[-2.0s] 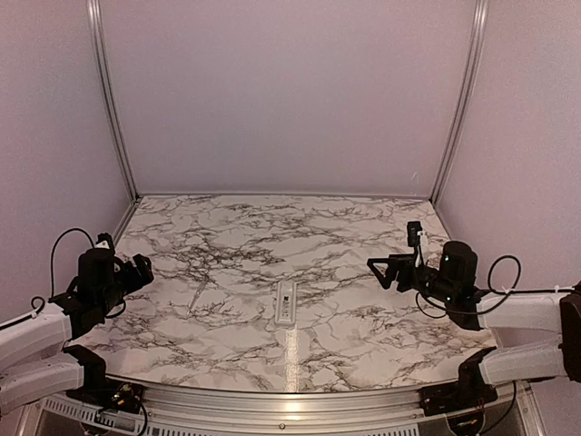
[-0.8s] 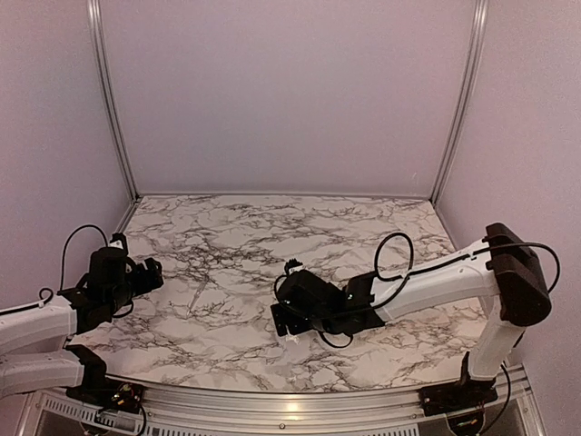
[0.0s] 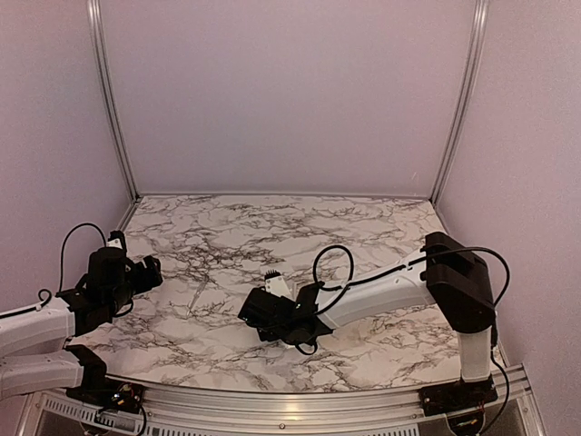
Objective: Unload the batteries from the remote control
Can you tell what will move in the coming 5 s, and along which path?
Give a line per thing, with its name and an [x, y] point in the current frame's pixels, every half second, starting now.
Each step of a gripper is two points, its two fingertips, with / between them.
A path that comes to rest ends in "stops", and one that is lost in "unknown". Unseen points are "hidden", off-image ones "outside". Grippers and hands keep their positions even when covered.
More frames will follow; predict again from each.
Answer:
white remote control: [286, 302] [286, 302] hidden hidden hidden [291, 295] [291, 290] [292, 292] [306, 304] [303, 299] [307, 303]
robot's left gripper: [130, 271]/[158, 261] [131, 271]/[159, 262] [131, 271]/[160, 262] [137, 272]/[165, 265] [158, 267]/[184, 263] [191, 269]/[210, 269] [220, 285]/[231, 286] [248, 281]/[255, 282] [281, 284]/[284, 287] [289, 286]/[292, 289] [291, 298]/[293, 301]
robot's right gripper: [266, 320]/[299, 310] [273, 317]/[295, 312] [276, 317]/[296, 313] [281, 320]/[300, 314] [293, 321]/[310, 312] [291, 314]/[308, 303] [294, 313]/[309, 300] [296, 316]/[310, 299] [317, 327]/[328, 307] [315, 320]/[325, 299] [318, 323]/[328, 302]

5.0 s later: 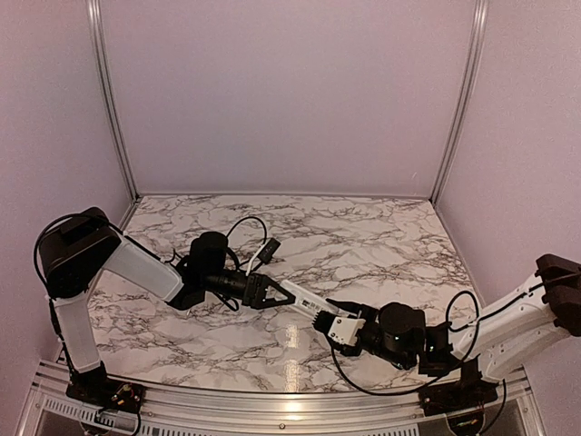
white remote control: [307, 303] [308, 302] [305, 305] [302, 304] [299, 301] [296, 296] [288, 287] [281, 278] [279, 275] [289, 273] [283, 289]
robot's left gripper: [291, 298]/[293, 300] [296, 309]/[296, 312] [295, 306]/[295, 309] [294, 308]/[295, 310] [294, 307]/[295, 309] [287, 299]/[287, 301] [275, 287]/[274, 290] [271, 280]/[270, 283] [270, 276]/[265, 283] [269, 278]/[265, 290] [270, 288]/[265, 297]
robot's right gripper: [318, 323]/[328, 302] [317, 322]/[327, 301] [316, 326]/[324, 305] [315, 328]/[324, 307] [314, 327]/[325, 302] [329, 282]/[360, 259] [312, 301]/[327, 281] [298, 291]/[304, 281] [296, 284]/[298, 279] [307, 283]/[309, 278] [301, 298]/[303, 293]

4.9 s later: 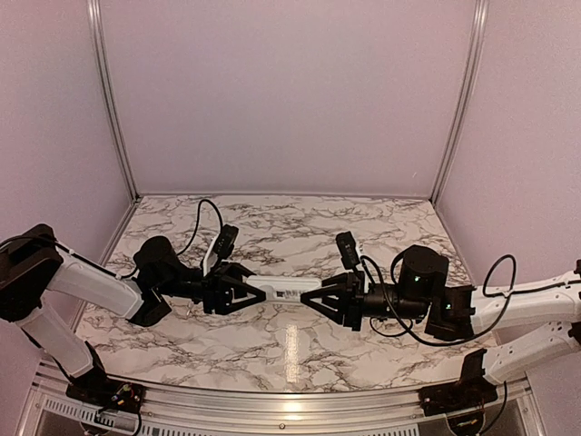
white remote control: [283, 290] [279, 282] [274, 275] [268, 266] [269, 267] [270, 267] [271, 267] [270, 267] [270, 267] [268, 266] [265, 265]
robot's left gripper: [270, 287]/[264, 296] [269, 292]/[266, 296] [270, 283]/[269, 286] [260, 268]/[261, 269] stops
robot's right gripper: [302, 297]/[304, 292] [296, 298]/[298, 293] [301, 280]/[326, 264] [296, 268]/[324, 255] [266, 277]/[297, 263] [265, 269]/[294, 259] [266, 265]/[294, 257] [267, 266]/[294, 259] [265, 267]/[293, 260] [264, 266]/[291, 260] [262, 260]/[289, 257]

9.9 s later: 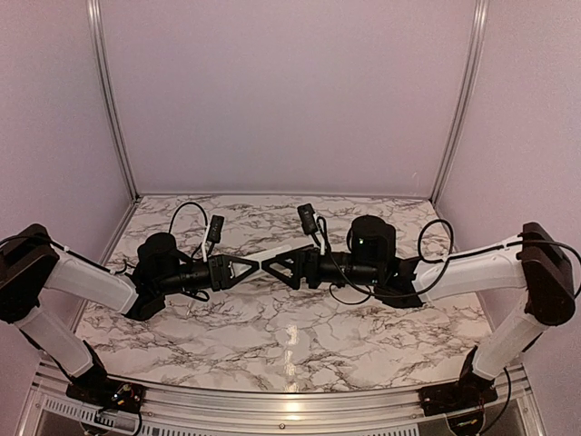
white remote control: [263, 261] [264, 261] [264, 259] [263, 258] [262, 258] [259, 258] [255, 259] [252, 261] [251, 261] [252, 259] [254, 257]
robot's right gripper: [264, 264]/[277, 258] [270, 263]/[284, 257] [272, 266]/[290, 260] [269, 259]/[287, 253] [267, 257]/[287, 251] [263, 258]/[285, 252] [255, 258]/[279, 252] [250, 261]/[273, 256] [254, 261]/[273, 256] [261, 260]/[276, 255] [264, 260]/[277, 253]

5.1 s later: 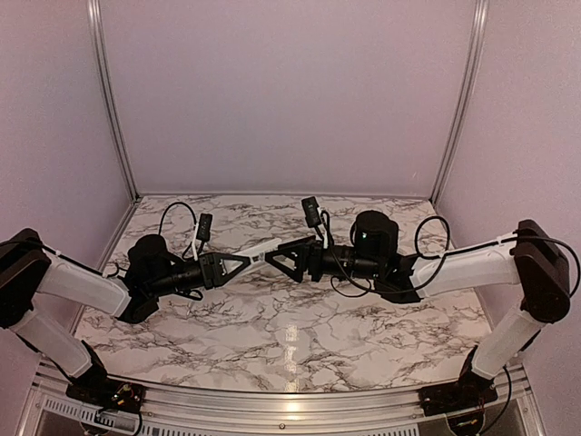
robot's right gripper: [265, 258]/[277, 251] [265, 259]/[277, 250] [265, 262]/[278, 254] [267, 266]/[281, 259] [267, 267]/[282, 259] [266, 270]/[278, 262] [260, 279]/[268, 268] [260, 279]/[268, 269] [259, 282]/[270, 273] [261, 292]/[274, 284] [269, 286]/[285, 277]

